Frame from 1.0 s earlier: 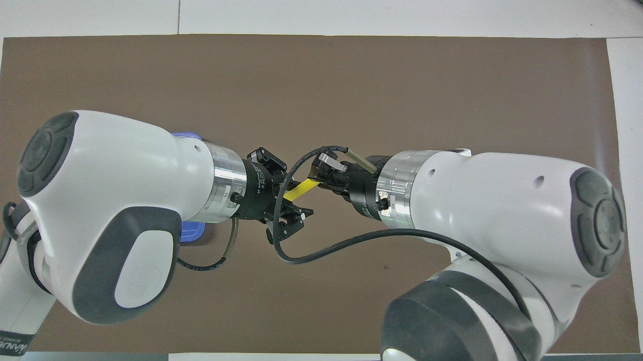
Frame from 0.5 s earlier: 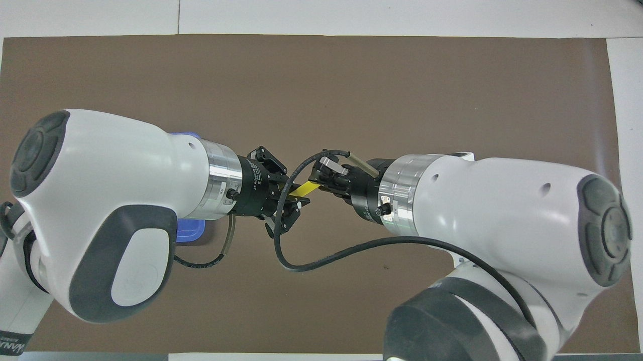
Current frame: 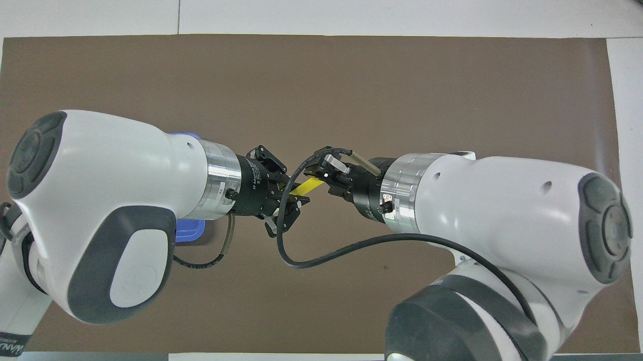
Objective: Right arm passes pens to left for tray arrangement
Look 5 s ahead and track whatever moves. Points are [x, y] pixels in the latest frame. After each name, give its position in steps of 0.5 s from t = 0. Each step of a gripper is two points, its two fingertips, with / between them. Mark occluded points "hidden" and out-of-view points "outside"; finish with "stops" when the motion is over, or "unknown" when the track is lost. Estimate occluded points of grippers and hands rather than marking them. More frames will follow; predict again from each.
yellow pen: [303, 189] [276, 174] [225, 173] [164, 188] [120, 197] [105, 200] [116, 201] stops
robot's left gripper: [300, 188]/[303, 197] [281, 175]/[284, 184] [223, 164]/[222, 173] [152, 187]/[147, 193] [108, 200]/[101, 202] [106, 200]/[99, 202] [119, 200]/[113, 201] [129, 197]/[98, 202] [127, 192]/[91, 197] [122, 170]/[82, 174] [122, 171]/[78, 174]
robot's right gripper: [334, 188]/[309, 168] [409, 184]/[369, 159] [511, 176]/[464, 165] [561, 182]/[510, 180] [587, 179]/[537, 180] [600, 176]/[550, 176] [614, 177]/[563, 175] [632, 179]/[579, 176] [638, 173]/[583, 171] stops

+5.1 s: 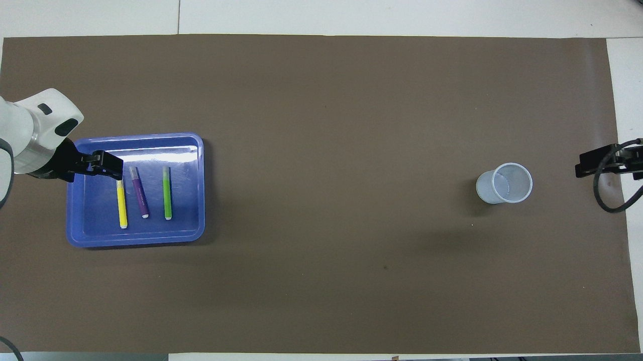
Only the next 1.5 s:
robot's left gripper: [119, 172]/[74, 175] [110, 188]/[58, 188] [106, 185]/[51, 184] [106, 182]/[50, 183]

